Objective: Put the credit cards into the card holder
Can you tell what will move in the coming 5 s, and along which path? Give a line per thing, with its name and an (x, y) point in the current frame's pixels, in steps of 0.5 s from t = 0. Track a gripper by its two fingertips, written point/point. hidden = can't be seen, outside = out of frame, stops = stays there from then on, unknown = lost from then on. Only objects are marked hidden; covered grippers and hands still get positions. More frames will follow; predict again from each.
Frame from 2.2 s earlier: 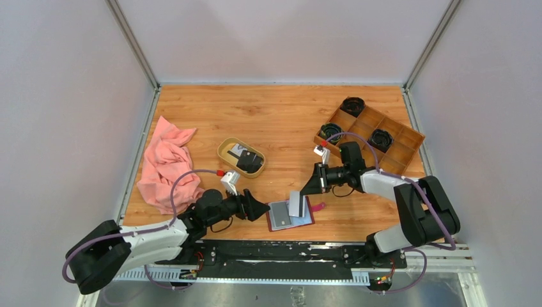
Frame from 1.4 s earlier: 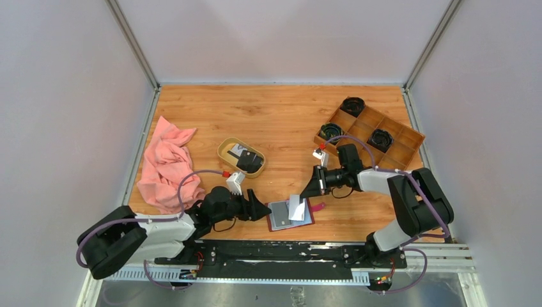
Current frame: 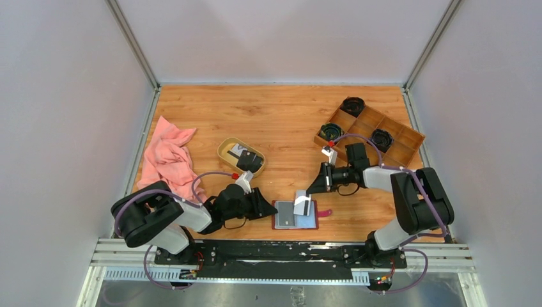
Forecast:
robot's left gripper: (272, 211)/(277, 210) (272, 211)/(277, 210) (272, 211)/(277, 210) (272, 211)/(277, 210) (272, 211)/(277, 210) (272, 211)/(277, 210) (272, 211)/(277, 210) (272, 211)/(277, 210) (270, 212)/(277, 210) (269, 217)/(278, 215) (275, 221)/(283, 219)

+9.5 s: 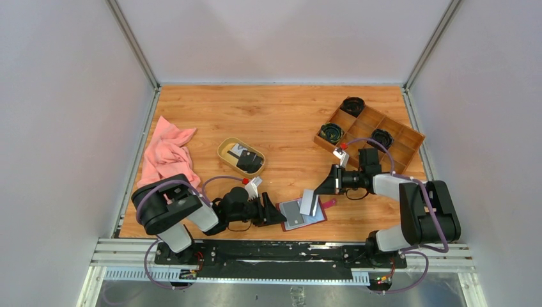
silver credit card with black stripe: (309, 203) (309, 205) (309, 207) (306, 210) (304, 214) (304, 216) (303, 217) (300, 218) stops
robot's right gripper: (315, 191)/(315, 191) (314, 193)/(314, 193) (315, 196)/(315, 196) (310, 198)/(310, 198) (309, 202)/(309, 202) (307, 205)/(307, 205) (305, 206)/(305, 206) (299, 206)/(299, 206) (297, 200)/(303, 198) (305, 200)/(305, 200) (308, 212)/(308, 212)

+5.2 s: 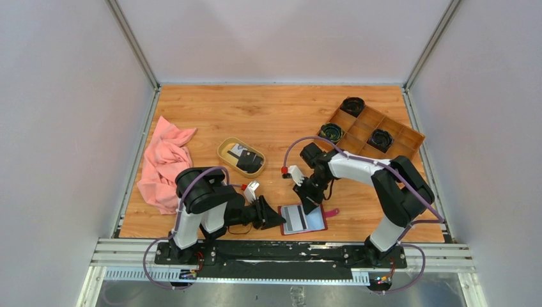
red card holder: (302, 219) (302, 219) (302, 219) (299, 221) (297, 224) (294, 215) (291, 205) (288, 197) stops
silver credit card with black stripe: (297, 218) (295, 219) (294, 219) (291, 220) (287, 222) (284, 213) (281, 203) (278, 195) stops
robot's left gripper: (282, 223)/(285, 221) (282, 224)/(285, 222) (282, 224)/(285, 222) (282, 224)/(285, 222) (282, 224)/(285, 222) (283, 222)/(285, 220) (275, 201)/(278, 200) (275, 193)/(278, 193) stops
robot's right gripper: (306, 213)/(306, 213) (299, 216)/(299, 216) (298, 215)/(298, 214) (299, 219)/(301, 214) (293, 224)/(294, 222) (304, 198)/(305, 192) (313, 188)/(317, 178) (315, 192)/(322, 186) (314, 196)/(319, 194) (314, 197)/(315, 196) (313, 192)/(313, 192)

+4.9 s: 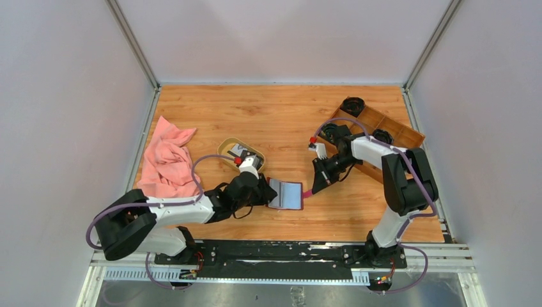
red card holder: (285, 194) (293, 195) (295, 197) (295, 192) (296, 189) (297, 191) (297, 195) stops
robot's left gripper: (272, 193)/(276, 192) (289, 193)/(297, 193) (296, 191)/(308, 193) (292, 178)/(300, 180) (287, 177)/(293, 181) (288, 179)/(292, 181) (284, 186)/(290, 188) (270, 179)/(285, 187) (273, 181)/(287, 193) (281, 187)/(291, 194) (286, 191)/(289, 192)
robot's right gripper: (313, 192)/(313, 192) (311, 191)/(311, 191) (311, 188)/(311, 188) (310, 180)/(310, 180) (310, 177)/(310, 177) (303, 181)/(303, 181) (300, 192)/(301, 190) (300, 191)/(301, 188) (306, 188)/(307, 183) (308, 186)/(309, 181) (309, 185)/(310, 179)

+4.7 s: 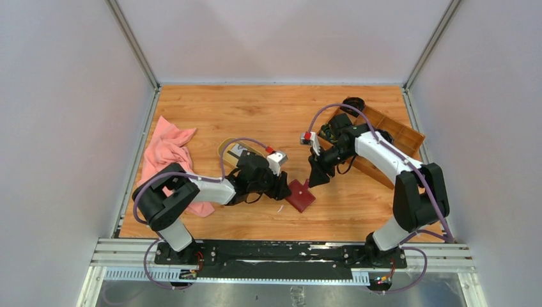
robot's left gripper: (284, 188)/(291, 193) (289, 195)/(290, 195) (281, 199)/(287, 199) (273, 191)/(287, 195) (258, 185)/(274, 190) (257, 189)/(273, 193) (257, 189)/(273, 193) (257, 189)/(273, 193) (263, 193)/(277, 197) (277, 191)/(288, 193) (285, 190)/(295, 191)
robot's right gripper: (309, 186)/(310, 180) (309, 184)/(311, 176) (302, 174)/(302, 164) (303, 176)/(304, 168) (305, 178)/(306, 174) (304, 180)/(305, 177) (304, 180)/(304, 179) stops

